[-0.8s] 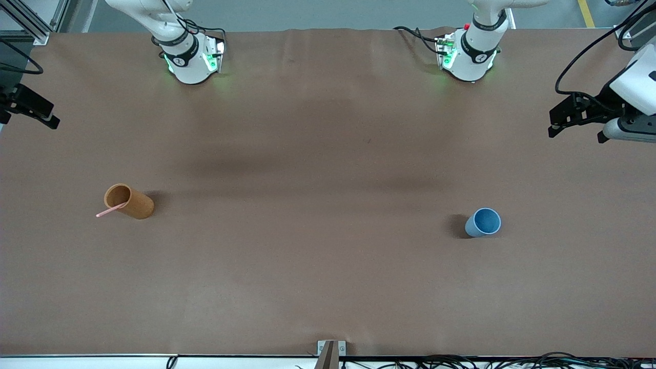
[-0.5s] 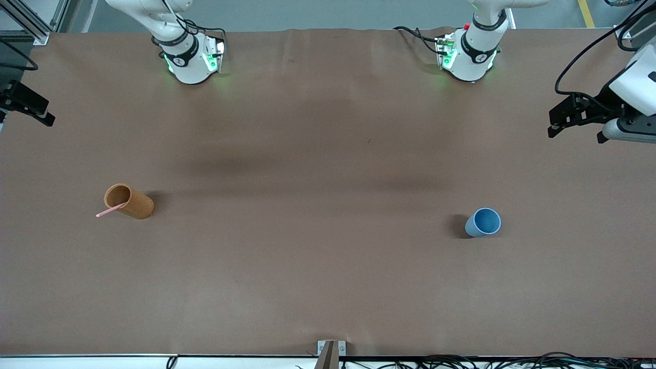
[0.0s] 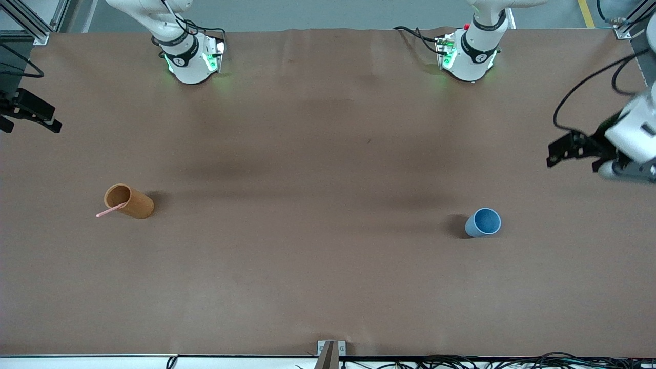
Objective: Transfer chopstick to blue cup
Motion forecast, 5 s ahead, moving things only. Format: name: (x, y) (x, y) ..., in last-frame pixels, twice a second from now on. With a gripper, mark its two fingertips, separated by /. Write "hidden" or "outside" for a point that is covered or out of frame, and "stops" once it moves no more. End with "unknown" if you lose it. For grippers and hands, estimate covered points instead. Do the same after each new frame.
pink chopstick: (117, 207) (117, 207) (117, 207) (117, 207) (117, 207) (117, 207) (117, 207) (102, 206) (78, 195) (75, 160) (130, 150)
blue cup: (483, 222) (483, 222) (483, 222) (483, 223) (474, 233) (394, 214) (335, 197) stops
robot's left gripper: (550, 162)/(591, 166) (505, 222)/(537, 225) (482, 227)/(510, 229) (483, 227)/(496, 228) (486, 236)/(487, 236) (403, 217)/(404, 217) (340, 193)/(342, 193) (349, 200)/(351, 200) (347, 200)/(349, 199) (344, 206)/(361, 203) (405, 202)/(440, 196)
robot's right gripper: (15, 129)/(59, 129) (39, 160)/(77, 162) (65, 203)/(93, 207) (81, 218)/(96, 219) (86, 217)/(100, 219) (89, 216)/(99, 218) (92, 216)/(98, 217) (92, 216)/(95, 217) (44, 201)/(47, 201) (29, 152)/(34, 152) (95, 142)/(100, 142)

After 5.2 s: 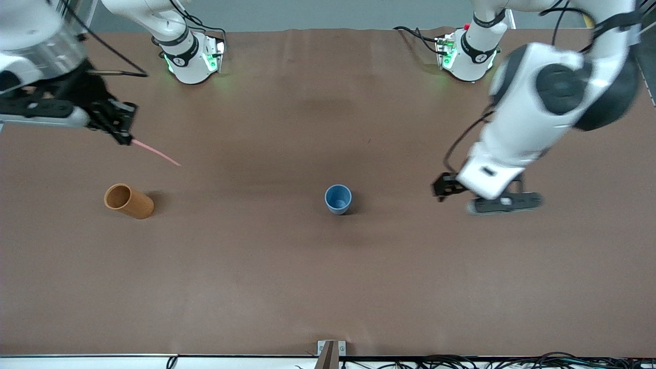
pink chopstick: (154, 151) (263, 169) (332, 178) (334, 183) (334, 189) (336, 197) (335, 208) stops
robot's left gripper: (442, 199)/(479, 195) (547, 175)/(589, 178) (539, 129)/(583, 136) (541, 131)/(584, 137) (541, 135)/(585, 141) (543, 141)/(587, 147) (543, 141)/(587, 147) (543, 142)/(587, 147) (549, 143)/(594, 147) stops
robot's right gripper: (127, 142)/(131, 143) (252, 157)/(256, 158) (323, 169)/(326, 170) (325, 174)/(328, 174) (326, 178)/(330, 178) (337, 189)/(341, 189) (320, 195)/(343, 197) (269, 190)/(306, 198) (165, 179)/(201, 190) (56, 172)/(97, 179) (30, 165)/(74, 171)

